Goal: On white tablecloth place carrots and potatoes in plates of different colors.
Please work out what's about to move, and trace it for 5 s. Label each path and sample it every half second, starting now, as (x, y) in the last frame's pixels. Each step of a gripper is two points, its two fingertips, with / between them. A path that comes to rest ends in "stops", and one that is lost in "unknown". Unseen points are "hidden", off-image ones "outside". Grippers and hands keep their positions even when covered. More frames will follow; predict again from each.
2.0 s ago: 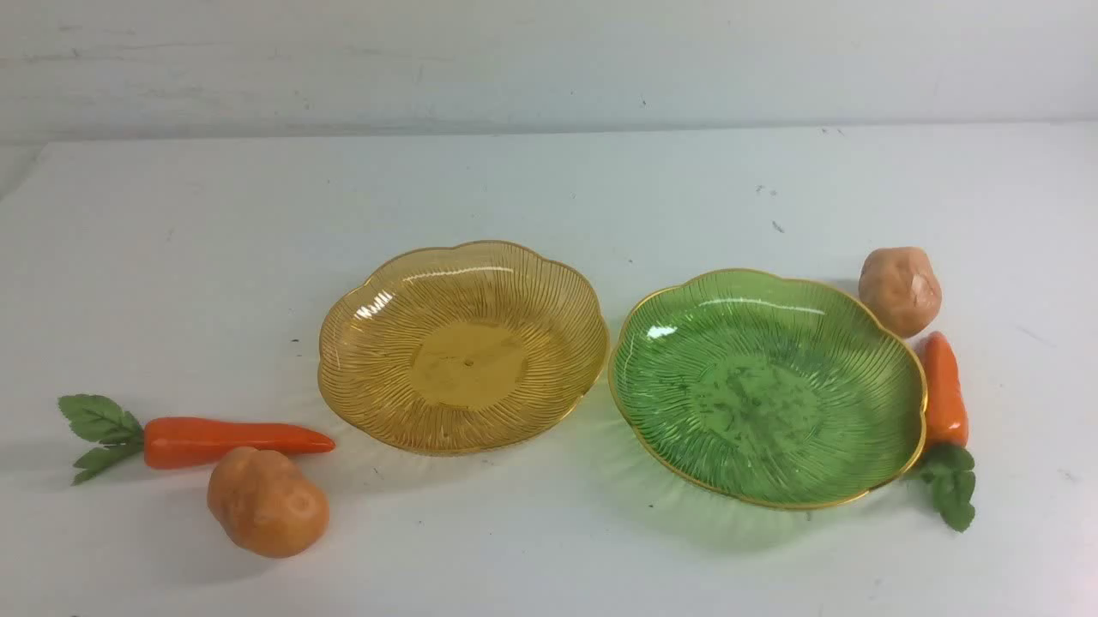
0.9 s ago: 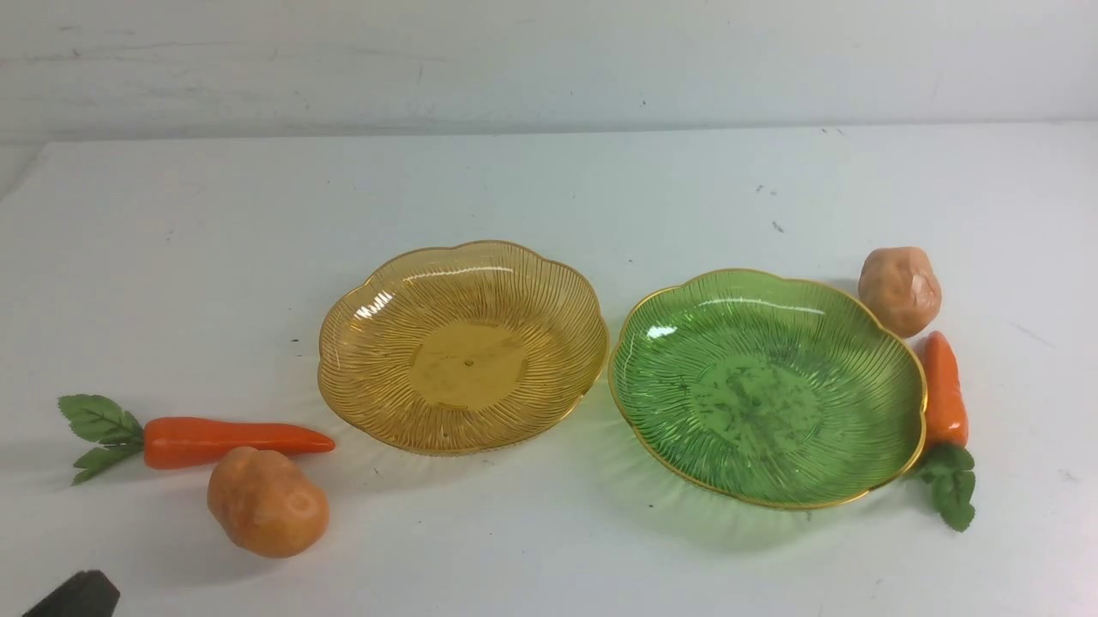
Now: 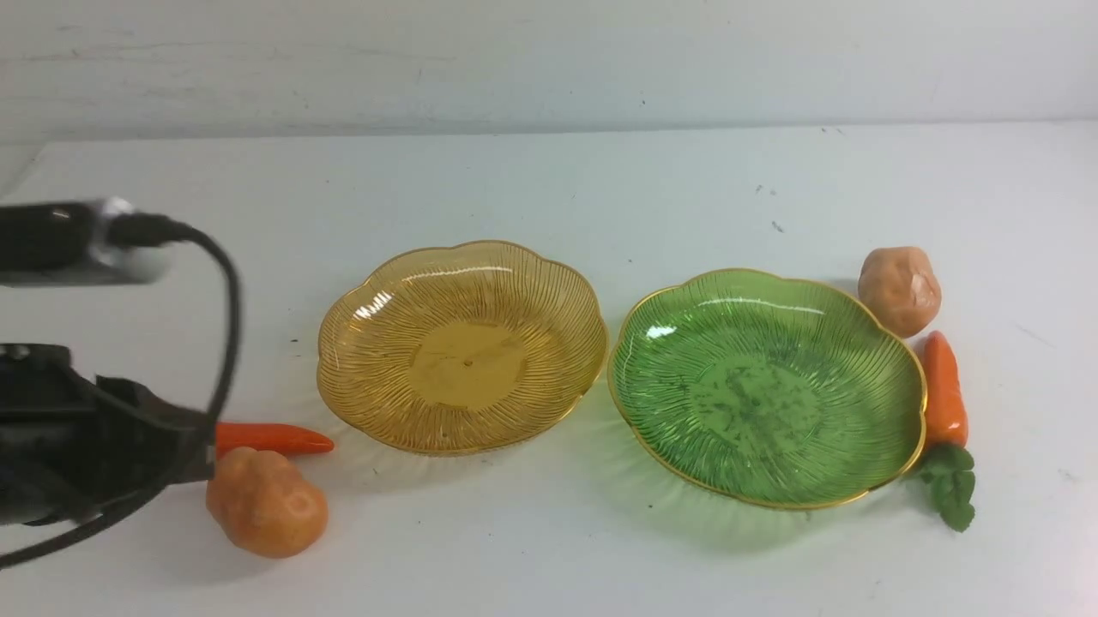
brown toy potato: (268, 502) (268, 502) (268, 502) (313, 402) (358, 301) (411, 310) (422, 336) (418, 334) (433, 335) stops
brown toy potato: (899, 290) (899, 290) (899, 290) (899, 290) (899, 290) (899, 290) (899, 290) (909, 280) (866, 151) (571, 276) (542, 332)
robot's left gripper: (193, 466)/(193, 466) (217, 488)/(230, 485) (208, 511)/(305, 474) (195, 517)/(258, 501) (301, 326)/(361, 328) (406, 313)/(456, 316) (403, 316)/(482, 325) (349, 195)/(349, 195) (125, 281)/(125, 281) (197, 364)/(225, 368) (242, 389)/(290, 431)
robot's right gripper: outside outside outside outside outside outside (914, 292)/(1000, 313) (916, 271)/(977, 288) (631, 200)/(686, 209) (505, 322)/(576, 322) (579, 204)/(640, 197)

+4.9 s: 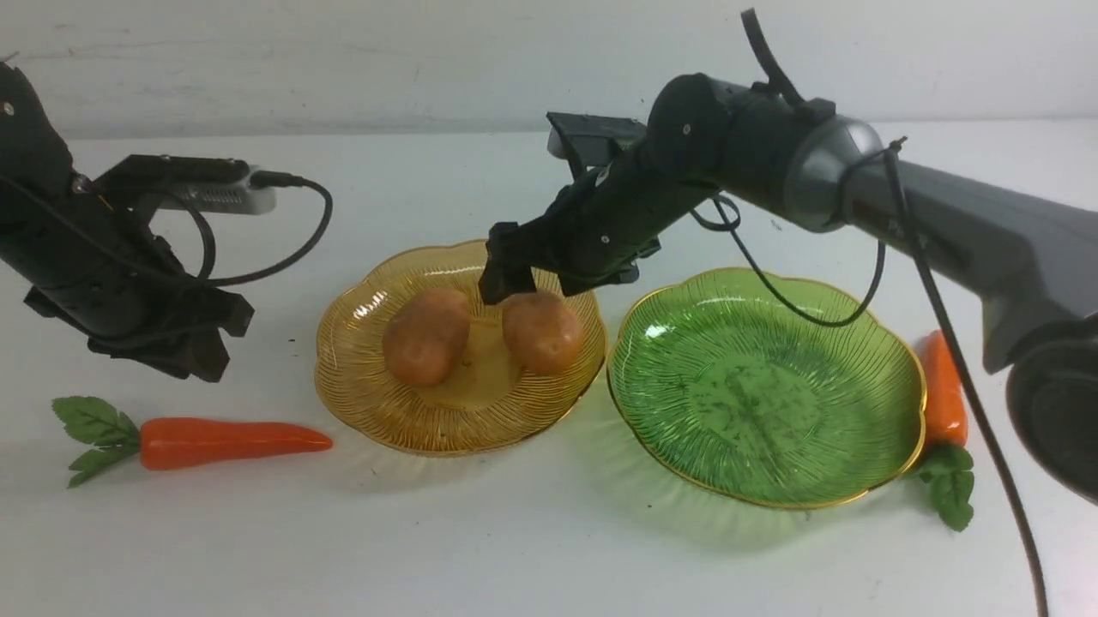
toy carrot with green leaves: (185, 440) (183, 444) (180, 444) (214, 368) (648, 357) (700, 377) stops
toy carrot with green leaves: (945, 430) (945, 430) (945, 430) (945, 430) (945, 430) (945, 430) (895, 414) (845, 399) (785, 406) (776, 410) (776, 410)
robot's left gripper: (239, 376)/(291, 413) (244, 428)/(284, 471) (213, 433)/(232, 443) (440, 251)/(462, 257) (713, 265)/(735, 273) (735, 295)/(773, 305) (634, 156)/(638, 157) outside (96, 239)/(96, 239) (106, 380)/(106, 380) (80, 380)/(80, 380)
robot's right gripper: (563, 232)/(630, 222) (606, 122)/(658, 117) (799, 38)/(853, 33) outside (1024, 357)/(1093, 372) (962, 400)/(1028, 417) (1049, 377)/(1088, 387) (834, 328)/(877, 339) (1086, 178)/outside outside outside

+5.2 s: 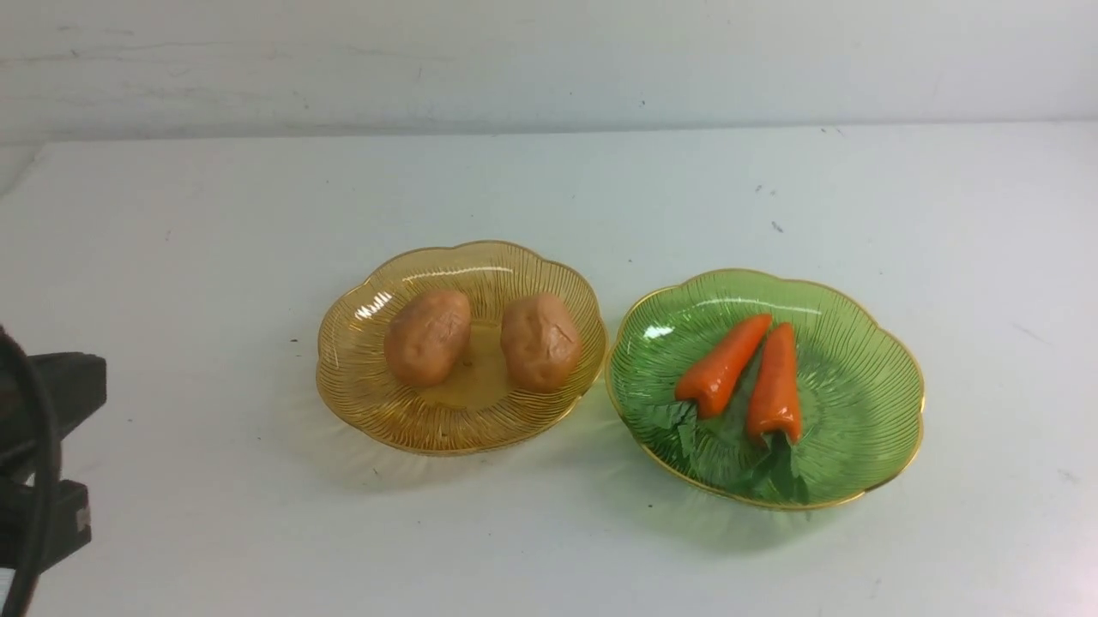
robot's left gripper: outside outside outside (6, 536)/(6, 536) outside stops

